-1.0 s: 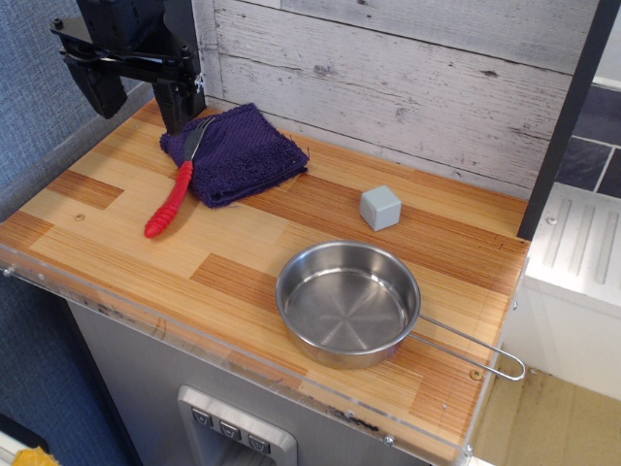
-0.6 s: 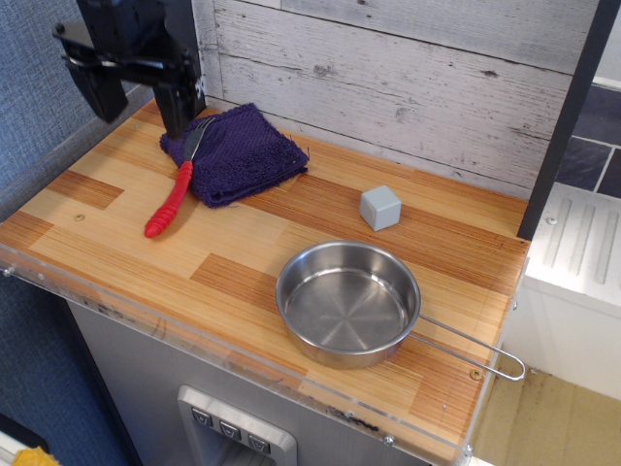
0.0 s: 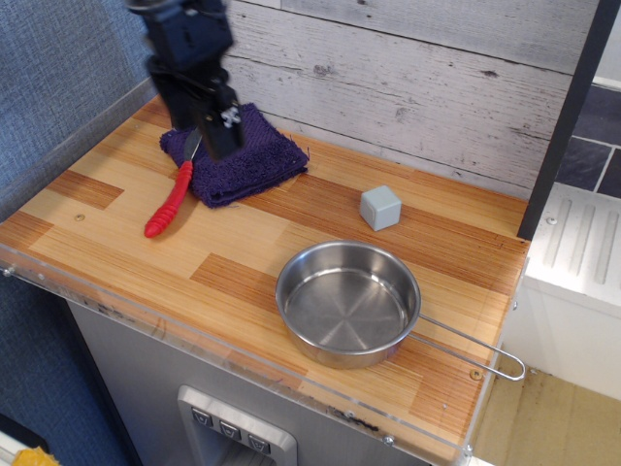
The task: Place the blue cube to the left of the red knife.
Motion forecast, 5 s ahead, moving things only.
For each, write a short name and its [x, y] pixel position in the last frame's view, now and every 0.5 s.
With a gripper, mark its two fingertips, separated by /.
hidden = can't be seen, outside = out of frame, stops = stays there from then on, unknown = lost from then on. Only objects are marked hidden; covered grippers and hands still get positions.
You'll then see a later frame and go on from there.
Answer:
light blue cube: [380, 208] [380, 208] [380, 208] [380, 208] [380, 208] [379, 212] [375, 217] [350, 177] [229, 142] [109, 108] [72, 139]
black robot gripper: [185, 126]/[223, 156] [256, 145]/[286, 182] [328, 164]/[355, 202] [354, 175]/[384, 211] [361, 188]/[390, 226] [365, 216]/[384, 241] [360, 221]/[379, 245] [335, 180]/[355, 204] [215, 145]/[236, 168] [96, 110]/[116, 132] [56, 138]/[76, 160]

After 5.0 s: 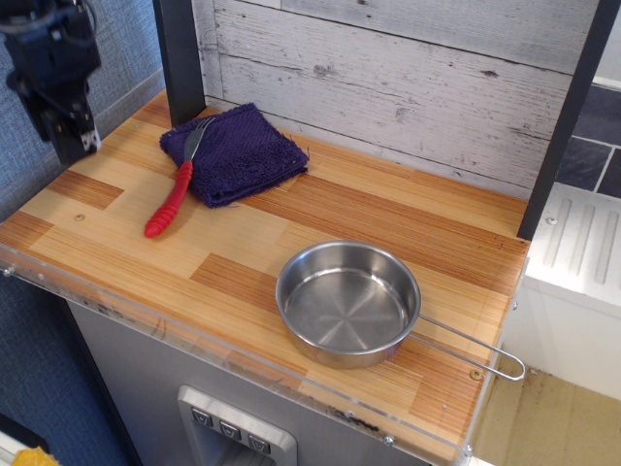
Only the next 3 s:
light blue cube: [72, 139] [84, 179] [96, 200] [100, 200] stops
black robot gripper: [56, 138]/[76, 160] [68, 179]/[88, 201] [81, 201]/[99, 222] [82, 201]/[103, 224] [77, 200]/[108, 232] [84, 172]/[118, 206] [90, 104]/[128, 141]

